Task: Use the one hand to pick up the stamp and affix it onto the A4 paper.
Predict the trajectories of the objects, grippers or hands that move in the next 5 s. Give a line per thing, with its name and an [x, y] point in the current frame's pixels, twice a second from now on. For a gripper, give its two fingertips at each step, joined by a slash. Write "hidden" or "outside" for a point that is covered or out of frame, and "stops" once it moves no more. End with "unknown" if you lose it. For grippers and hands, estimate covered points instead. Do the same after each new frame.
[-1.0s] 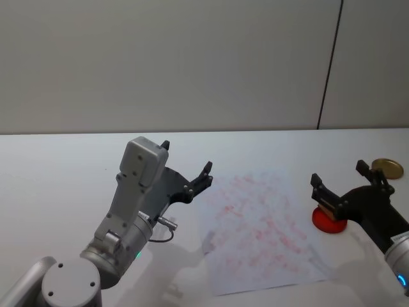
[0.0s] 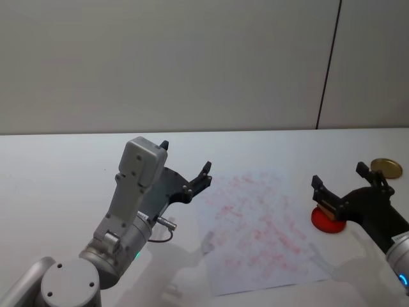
wooden block stamp: [332, 207] [332, 207] [332, 207] [332, 207] [332, 207] [331, 206] [325, 199] [295, 195] [273, 214] [266, 233] [264, 245]
robot's right gripper: [315, 180]/[356, 166] [320, 193]/[358, 180] [319, 205]/[355, 193] [314, 213]/[350, 200] [314, 211]/[343, 200] [319, 207]/[334, 202] [318, 198]/[326, 195] [290, 196]/[298, 192] [269, 215]/[276, 210] [258, 236]/[266, 231] [258, 249]/[265, 244]

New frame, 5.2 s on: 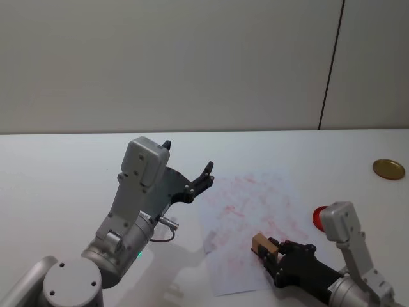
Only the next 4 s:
wooden block stamp: [265, 247] [270, 234] [275, 221] [303, 197] [330, 191] [334, 198] [333, 205] [336, 208] [336, 208]
robot's right gripper: [259, 250]/[265, 245] [261, 248]/[268, 243] [269, 222]/[276, 217] [301, 192]/[309, 188] [326, 192]/[334, 189] [329, 199]/[337, 195] [328, 206]/[335, 202] [323, 210]/[338, 204] [316, 205]/[347, 193]

